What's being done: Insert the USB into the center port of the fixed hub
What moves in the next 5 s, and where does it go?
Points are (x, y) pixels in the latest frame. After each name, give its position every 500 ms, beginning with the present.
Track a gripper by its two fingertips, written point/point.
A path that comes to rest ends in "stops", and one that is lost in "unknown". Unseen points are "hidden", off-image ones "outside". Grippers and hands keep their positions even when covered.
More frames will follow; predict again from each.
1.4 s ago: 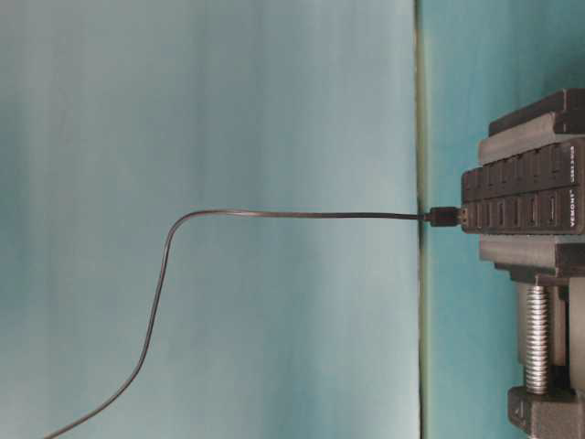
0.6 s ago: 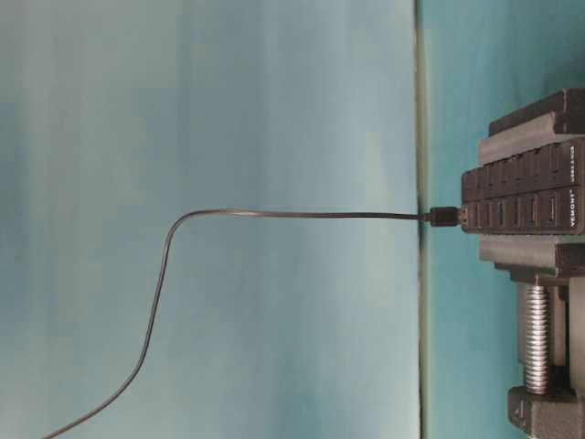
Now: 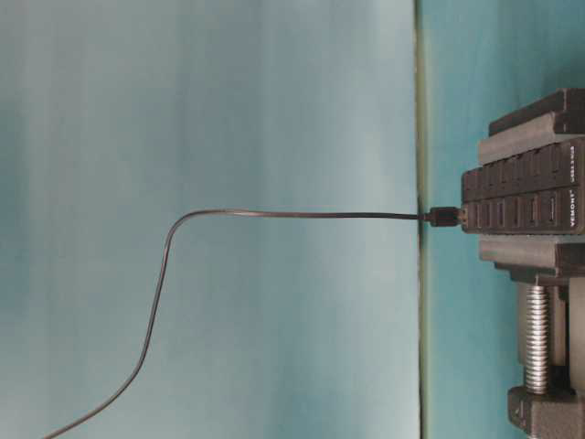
robot's right gripper: outside (295, 24)/(295, 24) (323, 92)/(323, 92) (361, 137)/(361, 137) (399, 163)/(399, 163) (403, 182)/(403, 182) (410, 195)/(390, 194) (444, 218)/(405, 213) (452, 228)/(414, 220) (454, 227)/(421, 220) (439, 227)/(434, 226)

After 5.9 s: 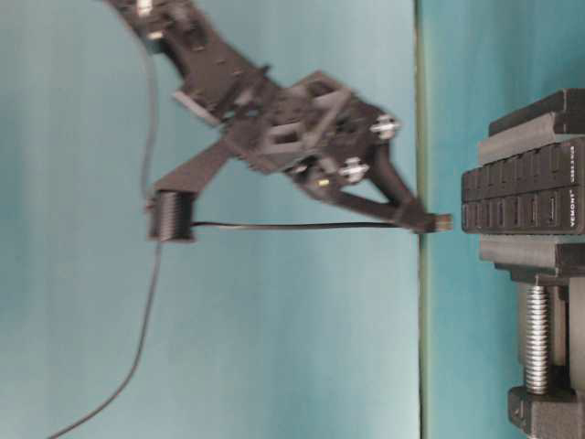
black USB cable plug: (429, 223) (383, 229) (371, 225) (367, 224) (392, 215) (426, 214) (452, 217) (465, 215) (469, 214) (473, 213) (475, 213)
robot's right gripper: (421, 232)/(417, 231) (370, 238)/(367, 237) (360, 234)/(356, 233) (350, 232)/(346, 232) (361, 228)/(358, 228) (402, 224)/(399, 223) (433, 225)/(429, 224) (456, 224)/(451, 223) (466, 224)/(462, 223) (468, 214)/(463, 213) (468, 215)/(463, 214)

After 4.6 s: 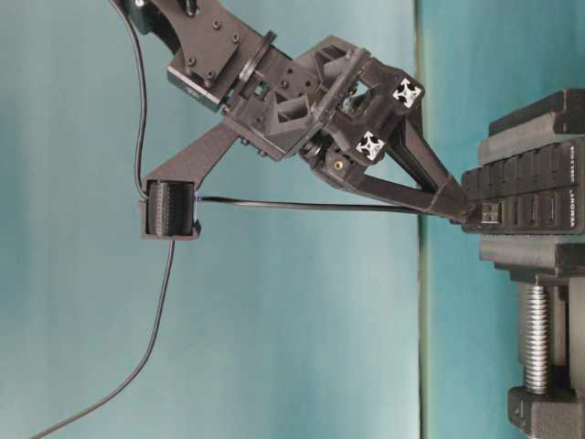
robot's right gripper: (468, 214)/(464, 213) (470, 214)/(465, 213) (469, 216)/(464, 215) (476, 219)/(471, 218) (486, 222)/(481, 222) (502, 213)/(497, 213) (512, 210)/(507, 209) (509, 211)/(502, 211) (533, 216)/(488, 210) (527, 204)/(481, 199) (493, 206)/(451, 201)

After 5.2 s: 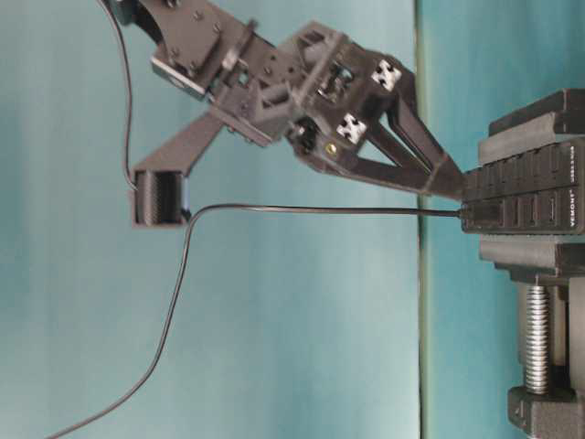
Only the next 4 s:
robot's right gripper: (470, 199)/(432, 194) (435, 182)/(402, 180) (408, 162)/(379, 164) (404, 161)/(377, 163) (399, 156)/(372, 158) (396, 147)/(370, 151) (397, 147)/(371, 151) (403, 142)/(376, 147) (404, 142)/(376, 147)

